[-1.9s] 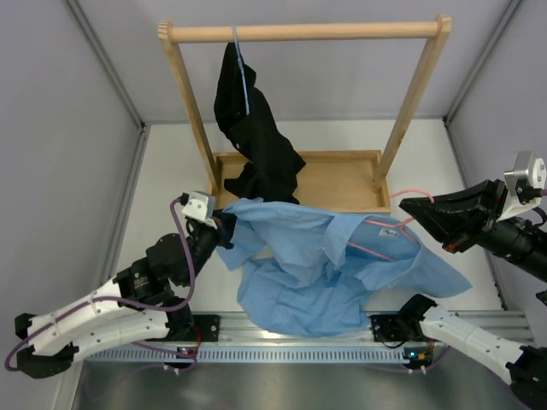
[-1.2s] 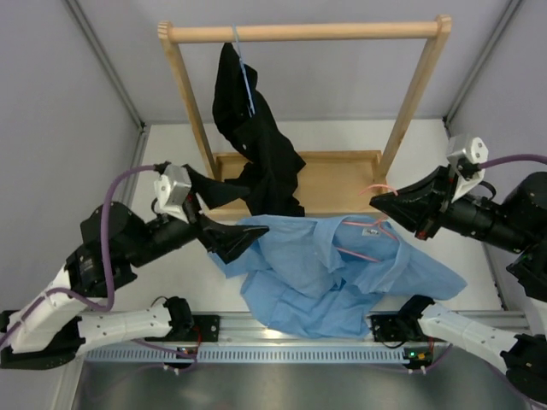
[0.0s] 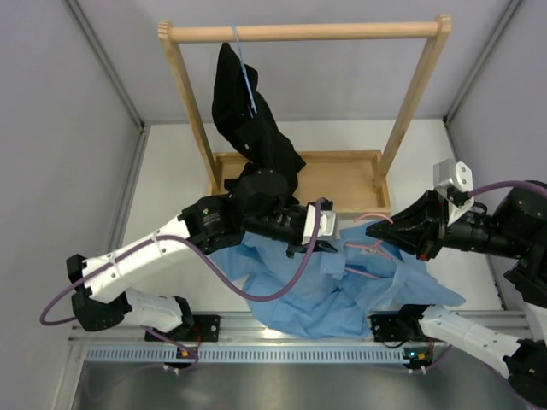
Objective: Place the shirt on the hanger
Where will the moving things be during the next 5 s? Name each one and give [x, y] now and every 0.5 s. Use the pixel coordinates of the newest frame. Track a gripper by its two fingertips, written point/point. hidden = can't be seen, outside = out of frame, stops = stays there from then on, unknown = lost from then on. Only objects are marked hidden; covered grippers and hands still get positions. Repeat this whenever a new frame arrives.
light blue shirt: [330, 278] [328, 278] [328, 281] [330, 284] [330, 284] [358, 264] [404, 242] [431, 207] [423, 162] [409, 164] [390, 186]
pink hanger: [354, 255] [350, 255] [351, 261] [357, 260] [357, 258] [392, 220] [474, 189] [486, 132] [468, 76] [441, 81] [401, 111]
robot's left gripper: [337, 247]/[337, 249] [332, 252]/[331, 253] [329, 259]/[329, 260] [334, 260]/[334, 260] [332, 258]/[332, 259] [312, 186]/[322, 229] [210, 166]/[241, 191] [216, 202]/[247, 222] [222, 221]/[250, 242] [216, 223]/[244, 244] [215, 224]/[242, 245]
robot's right gripper: [365, 230]/[365, 229] [383, 249]/[390, 224] [404, 295]/[408, 260] [385, 282]/[386, 261] [384, 266]/[384, 264] [418, 235]/[419, 233] [509, 221]/[510, 220] [506, 157]/[508, 156] [504, 100]/[506, 99] [444, 129]/[446, 129] [410, 148]/[411, 147]

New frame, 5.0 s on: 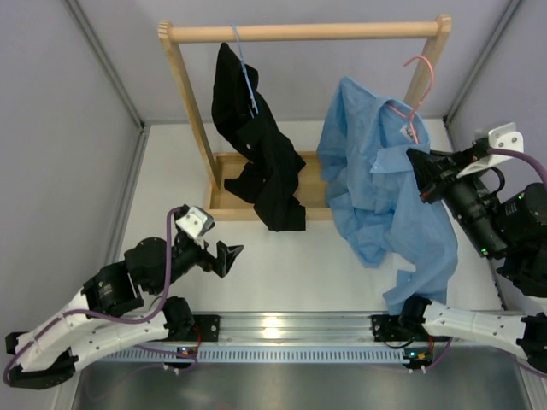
light blue shirt: [389, 188] [375, 176] [370, 164] [365, 169] [364, 173] stops
pink hanger: [398, 113] [389, 79] [379, 58] [364, 69] [365, 75] stops
robot's left gripper: [215, 224]/[242, 245] [171, 209]/[205, 212] [147, 214]/[180, 205] [153, 213]/[186, 206] [157, 212]/[189, 206] [156, 212]/[189, 206] [156, 212]/[189, 206] [157, 212]/[189, 206] [148, 214]/[181, 206] [157, 219]/[189, 214] [162, 220]/[194, 216]
robot's right gripper: [409, 148]/[411, 147] [392, 111]/[394, 111] [382, 76]/[384, 77] [362, 93]/[364, 93] [364, 98]/[366, 99] [364, 96]/[386, 96] [370, 145]/[404, 139] [374, 167]/[408, 158] [393, 194]/[430, 184] [415, 218]/[456, 216] [412, 224]/[452, 219]

